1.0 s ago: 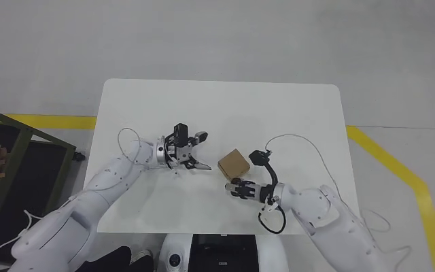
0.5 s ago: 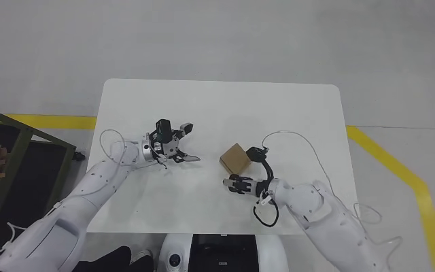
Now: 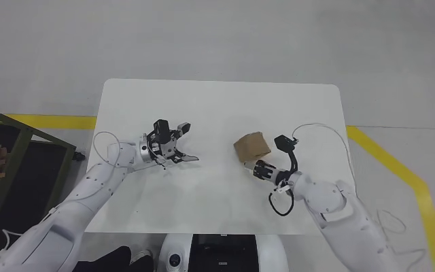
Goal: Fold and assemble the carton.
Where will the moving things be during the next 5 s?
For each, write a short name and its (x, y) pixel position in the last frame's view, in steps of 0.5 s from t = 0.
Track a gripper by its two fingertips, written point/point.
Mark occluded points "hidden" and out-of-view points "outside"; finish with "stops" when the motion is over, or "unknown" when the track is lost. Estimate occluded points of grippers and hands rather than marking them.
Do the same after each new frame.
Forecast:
brown cardboard carton: (252, 148) (246, 157) (246, 157) (246, 157) (245, 157) (244, 157) (243, 158) (239, 152) (244, 121) (251, 114) (247, 127)
robot's left gripper: (189, 124)/(198, 161) (190, 125)/(198, 162) (198, 126)/(204, 164) (201, 126)/(208, 164) (195, 123)/(203, 161) stops
robot's right gripper: (244, 163)/(254, 166) (246, 173)/(273, 163) (246, 183)/(272, 157) (246, 189)/(267, 156) (244, 182)/(261, 149) (243, 181)/(260, 148) (242, 175)/(254, 152) (239, 169)/(251, 145) (244, 146)/(260, 114) (251, 145)/(270, 105) (241, 152)/(256, 121)

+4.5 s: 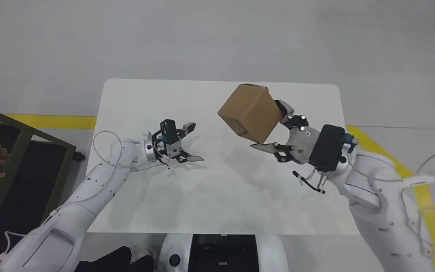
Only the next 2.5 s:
brown cardboard carton: (251, 114) (247, 127) (244, 140) (241, 150) stops
robot's right gripper: (251, 145)/(270, 105) (241, 152)/(256, 121) (242, 167)/(255, 144) (236, 172)/(254, 142) (250, 171)/(275, 134) (292, 152)/(328, 123)

